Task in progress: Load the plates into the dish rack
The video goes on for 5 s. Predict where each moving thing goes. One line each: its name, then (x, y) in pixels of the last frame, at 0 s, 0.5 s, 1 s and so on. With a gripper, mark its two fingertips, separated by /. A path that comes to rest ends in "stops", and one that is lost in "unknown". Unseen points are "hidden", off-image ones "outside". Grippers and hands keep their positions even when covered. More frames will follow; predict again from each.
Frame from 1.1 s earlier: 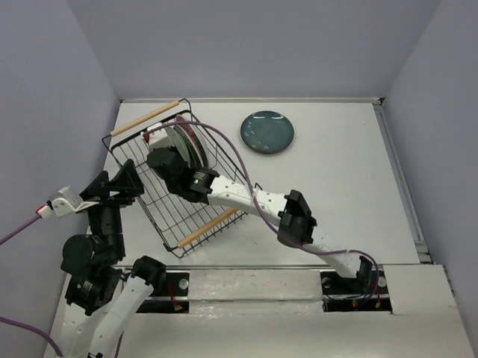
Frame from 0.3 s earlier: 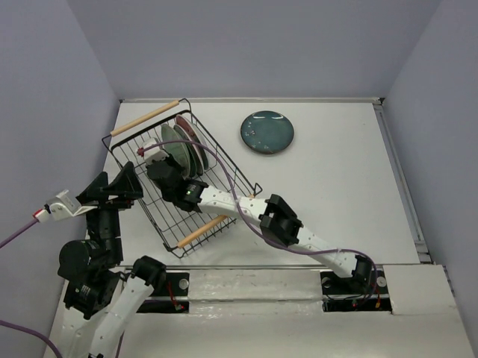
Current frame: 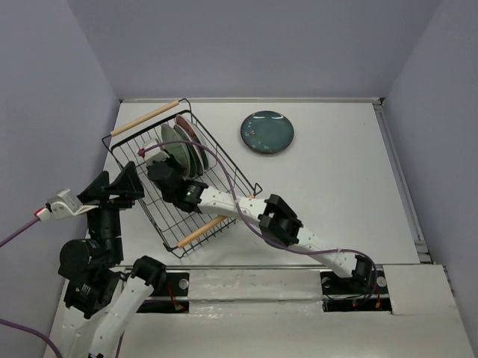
dark teal plate: (267, 132) (267, 132) (267, 132) (267, 132) (267, 132) (270, 128) (263, 119) (190, 130) (159, 143) (160, 150) (161, 156)
robot's left gripper: (107, 167)/(134, 158) (109, 167)/(136, 157) (112, 165)/(139, 157) (118, 163)/(145, 156) (119, 163)/(147, 156) (119, 163)/(146, 156) (120, 161)/(147, 156) (110, 164)/(136, 158) (99, 169)/(124, 162) stops
robot's right gripper: (168, 155)/(173, 153) (166, 156)/(176, 150) (238, 104)/(250, 104) (297, 133)/(303, 139) (281, 139)/(284, 144) (283, 141)/(284, 141) (296, 102)/(297, 103) (199, 105)/(201, 105) (178, 141)/(180, 140) (175, 151)/(177, 150) (173, 151)/(175, 150)

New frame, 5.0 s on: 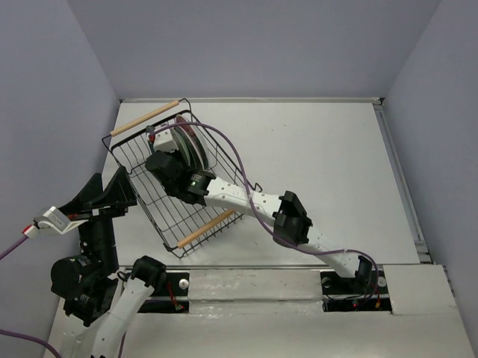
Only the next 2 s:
robot's left gripper: (99, 169)/(124, 162) (99, 170)/(124, 163) (99, 170)/(124, 163) (101, 170)/(126, 163) (122, 160)/(148, 157)
robot's right gripper: (173, 151)/(175, 151) (174, 153)/(175, 153) (167, 154)/(173, 153) (148, 158)/(172, 150) (229, 138)/(261, 132)

